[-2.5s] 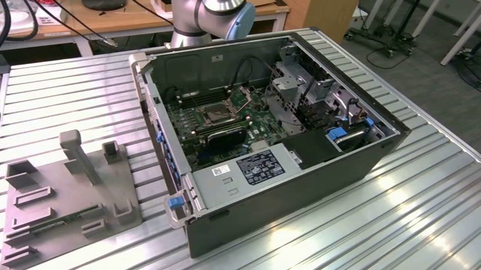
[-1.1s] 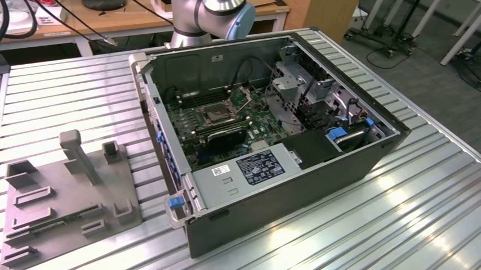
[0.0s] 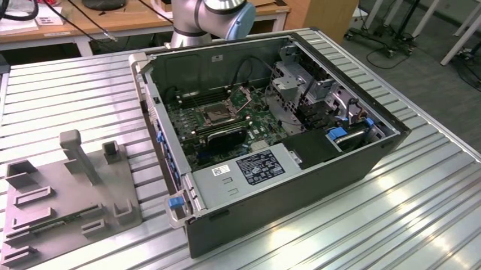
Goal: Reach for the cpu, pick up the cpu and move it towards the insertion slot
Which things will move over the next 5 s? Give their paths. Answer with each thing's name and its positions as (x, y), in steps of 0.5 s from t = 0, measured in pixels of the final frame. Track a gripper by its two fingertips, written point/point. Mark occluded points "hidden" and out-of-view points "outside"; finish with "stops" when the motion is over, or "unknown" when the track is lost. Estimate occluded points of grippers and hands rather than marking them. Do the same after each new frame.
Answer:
square silver CPU chip: hidden hidden hidden hidden hidden (0, 126) (4, 125) (8, 124) (13, 122) (19, 121) (26, 120)
gripper: outside outside (6, 133)/outside (5, 127)/outside (10, 124)/outside (19, 122)/outside (34, 119)/outside (38, 119)/outside (39, 118)/(0, 128) (40, 118)/(2, 127) (44, 117)/(6, 127)

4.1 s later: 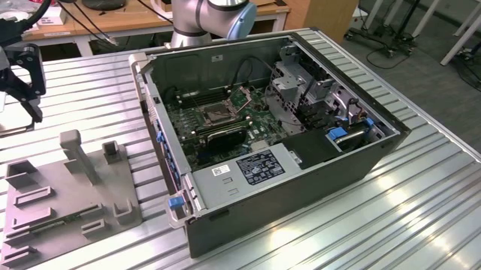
square silver CPU chip: (14, 122) (21, 121) (28, 120) (35, 118) (42, 117) (42, 117) (53, 115) (63, 113) (68, 112) (74, 111) (79, 109)
gripper: (39, 118)/(0, 128) (40, 118)/(2, 127) (45, 117)/(7, 126) (56, 115)/(19, 124) (65, 113)/(29, 122) (66, 113)/(30, 121) (68, 112)/(32, 121) (85, 109)/(51, 117) (90, 108)/(56, 116) (95, 107)/(61, 115) (100, 106)/(67, 114)

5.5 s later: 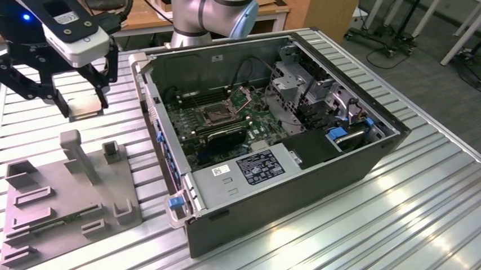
square silver CPU chip: (85, 108) (91, 106) (104, 104) (119, 101) (126, 100) (132, 98) (143, 96) (156, 93) (170, 91) (186, 88) (205, 85)
gripper: (105, 105)/(73, 113) (111, 104)/(79, 111) (119, 102)/(87, 110) (137, 99)/(107, 106) (142, 98)/(112, 105) (148, 97)/(119, 104) (154, 96)/(126, 102) (170, 93)/(143, 99) (185, 90)/(159, 97) (197, 89)/(172, 95) (217, 85)/(194, 91)

